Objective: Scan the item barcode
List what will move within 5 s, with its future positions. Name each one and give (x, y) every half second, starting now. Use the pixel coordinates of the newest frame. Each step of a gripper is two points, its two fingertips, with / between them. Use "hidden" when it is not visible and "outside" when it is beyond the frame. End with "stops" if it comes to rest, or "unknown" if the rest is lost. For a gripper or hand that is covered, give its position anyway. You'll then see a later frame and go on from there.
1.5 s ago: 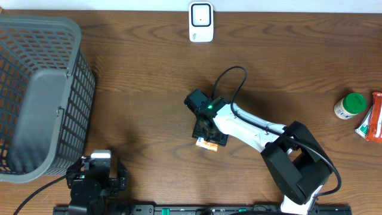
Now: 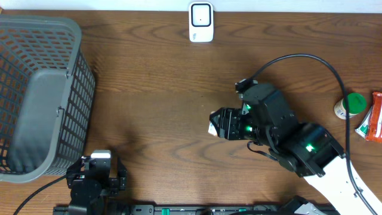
small orange and white packet: (215, 124) (213, 108) (204, 55) (199, 20) (199, 4) (231, 18) (303, 50) (375, 81) (370, 100) (366, 112) (366, 112)
robot's right gripper: (211, 118)/(228, 119) (207, 108)/(221, 110) (194, 45)/(205, 40) (190, 13)/(202, 8) outside (204, 6)/(216, 3) (276, 10)/(292, 9) (381, 76)/outside outside outside outside

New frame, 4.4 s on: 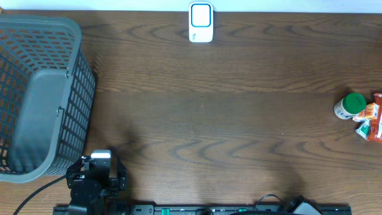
robot's left gripper: (82, 158)/(117, 159) (82, 158)/(117, 159) (82, 158)/(117, 159) (82, 158)/(117, 159) (82, 158)/(117, 159) (82, 158)/(117, 159) (82, 158)/(117, 159) (90, 142)/(125, 145) (100, 122)/(133, 124) stops
robot's right gripper: outside outside outside (381, 176)/outside (325, 113)/(364, 118) (304, 116)/(333, 128) (300, 118)/(329, 130) stops

